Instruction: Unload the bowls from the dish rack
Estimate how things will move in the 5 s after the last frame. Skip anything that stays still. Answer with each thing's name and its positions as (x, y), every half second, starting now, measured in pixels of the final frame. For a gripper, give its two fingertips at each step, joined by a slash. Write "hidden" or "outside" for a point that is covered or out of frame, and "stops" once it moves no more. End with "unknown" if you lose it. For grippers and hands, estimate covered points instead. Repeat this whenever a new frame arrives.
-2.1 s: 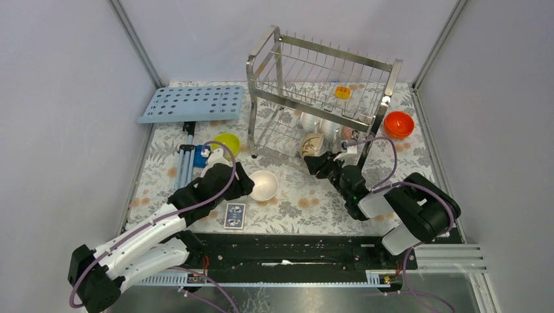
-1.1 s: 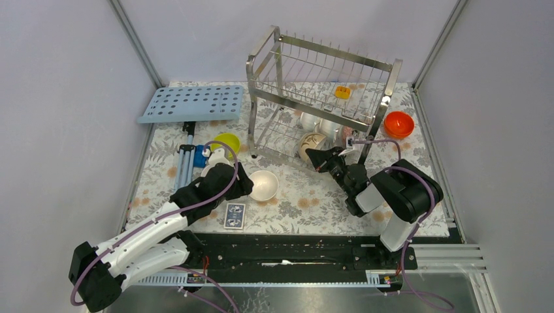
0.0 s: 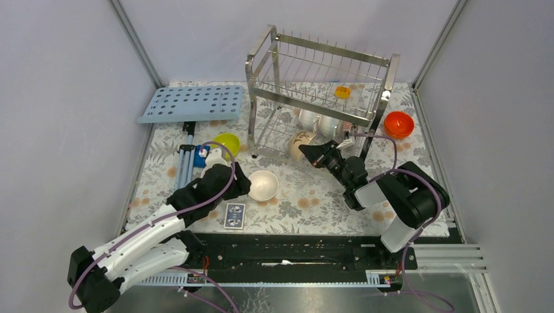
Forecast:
beige bowl with leaf motif: (302, 145) (305, 146) (317, 164) (316, 168) (300, 188) (300, 213) (300, 229) (299, 234) (297, 236) (296, 235) (291, 224)
robot's left gripper: (234, 185)/(249, 181) (231, 186)/(247, 182) (229, 179)/(246, 175) (224, 167)/(243, 163) (215, 160)/(241, 158) (234, 163)/(259, 170) (267, 190)/(284, 208) (274, 201)/(292, 221) (277, 207)/(289, 221) (285, 218)/(286, 218) (283, 217)/(283, 217)
robot's right gripper: (300, 145)/(300, 145) (303, 148)/(303, 148) (317, 173)/(317, 173) (311, 177)/(311, 177) (288, 203)/(288, 203) (302, 237)/(302, 237) (306, 251)/(306, 251) (306, 250)/(306, 250) (305, 250)/(305, 250) (304, 248)/(304, 248) (304, 259)/(294, 234)

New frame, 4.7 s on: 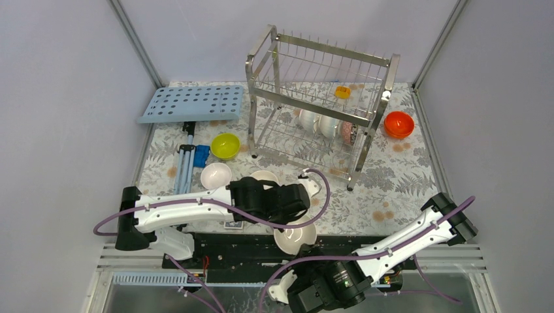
beige bowl with leaf motif: (295, 234) (287, 215) (274, 201) (265, 192) (264, 192) (263, 190) (262, 187) (261, 184) stops
robot's left gripper: (285, 218)/(285, 219) (275, 204)/(275, 204) (253, 188)/(253, 188) (251, 194)/(251, 194) (250, 195)/(250, 195) (249, 194)/(249, 194) (244, 186)/(251, 183) (241, 185)/(247, 183) (242, 182)/(242, 182) (245, 182)/(245, 182) (247, 184)/(247, 184)
robot's right gripper: (305, 251)/(302, 245) (288, 258)/(289, 228) (273, 196)/(295, 186) (281, 181)/(298, 179) (280, 186)/(288, 184) (281, 185)/(281, 185) (284, 182)/(284, 182) (280, 179)/(280, 179) (274, 175)/(274, 175) (277, 175)/(277, 175) (278, 177)/(278, 177)

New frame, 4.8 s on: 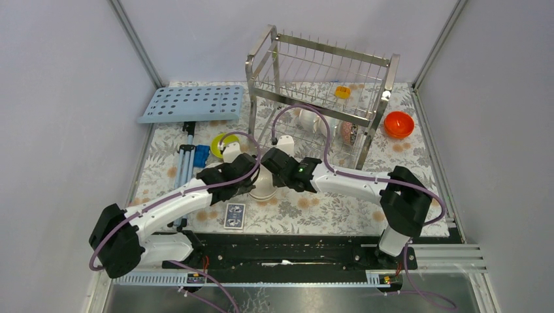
robot's left gripper: (247, 184)/(247, 184) (247, 185)/(247, 185) (243, 186)/(251, 185) (240, 186)/(250, 184) (238, 183)/(251, 181) (238, 186)/(251, 183) (238, 187)/(250, 184) (238, 187)/(250, 184) (235, 183)/(249, 180) (232, 178)/(247, 175) (228, 180)/(243, 177)
robot's right gripper: (279, 177)/(279, 177) (277, 178)/(278, 178) (271, 178)/(279, 177) (268, 175)/(281, 173) (276, 181)/(287, 179) (278, 180)/(284, 179) (279, 181)/(283, 181) (277, 182)/(284, 181) (296, 187)/(309, 186) (295, 196)/(306, 197) (278, 188)/(287, 190)

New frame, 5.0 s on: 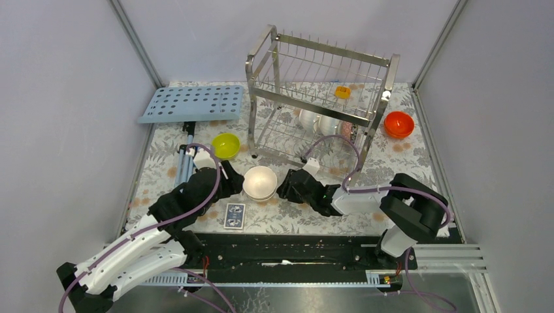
robot's left gripper: (228, 180)/(243, 177) (227, 180)/(242, 176) (225, 181)/(242, 177) (230, 175)/(254, 171) (239, 171)/(261, 168) (243, 173)/(265, 171) (244, 173)/(266, 171) (244, 172)/(266, 170) (246, 172)/(268, 170) stops
robot's right gripper: (278, 189)/(287, 191) (271, 190)/(280, 192) (276, 191)/(287, 193) (319, 186)/(331, 183) (363, 159)/(374, 161) (383, 142)/(398, 146) (420, 121)/(436, 132) (402, 151)/(414, 165) (374, 136)/(382, 147) (361, 116)/(366, 125) (352, 112)/(356, 120)

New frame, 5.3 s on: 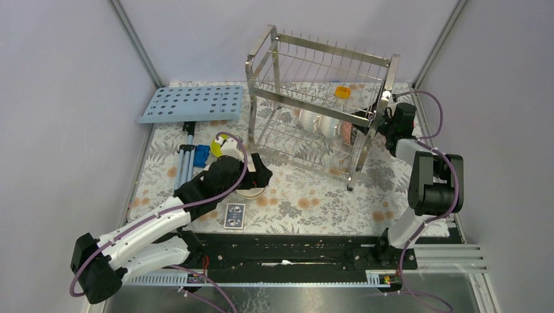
pink bowl with dark patterned interior: (348, 132) (348, 132) (347, 132) (348, 133) (348, 134) (350, 134) (357, 128) (373, 121) (403, 118) (381, 125) (326, 136)
robot's left gripper: (248, 173)/(271, 172) (248, 173)/(271, 172) (248, 173)/(271, 172) (246, 173)/(269, 172) (246, 173)/(268, 172) (245, 173)/(268, 172) (245, 172)/(267, 171) (241, 173)/(264, 172) (235, 172)/(258, 171) (228, 167)/(251, 164) (212, 167)/(237, 163)
robot's right gripper: (348, 116)/(352, 122) (346, 120)/(348, 122) (347, 119)/(347, 119) (348, 122)/(348, 122) (350, 124)/(350, 124) (351, 122)/(351, 122) (358, 118)/(358, 118) (369, 114)/(369, 114) (395, 120)/(395, 120) (420, 61)/(420, 61) (321, 63)/(321, 63)

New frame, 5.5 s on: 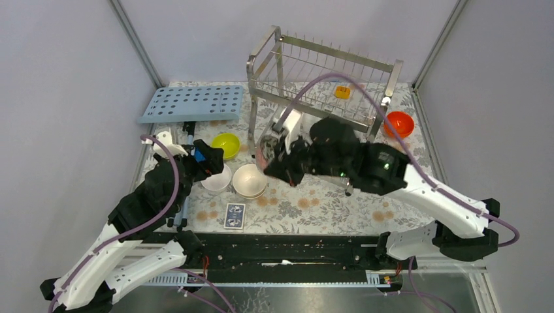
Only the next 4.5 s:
pink bowl with dark patterned interior: (270, 148) (307, 191) (300, 207) (299, 209) (298, 210) (296, 211) stops
robot's left gripper: (196, 156)/(222, 149) (228, 158)/(251, 159) (263, 190)/(281, 199) (270, 201)/(288, 211) (275, 204)/(285, 209) (285, 207)/(285, 207) (279, 207)/(279, 207) stops
robot's right gripper: (265, 168)/(265, 168) (299, 210)/(299, 210) (296, 225)/(296, 225) (294, 229)/(294, 229) (295, 230)/(295, 230) (293, 229)/(293, 229) (287, 232)/(299, 212) (302, 213)/(318, 210) (308, 205)/(319, 205) (309, 208)/(309, 208)

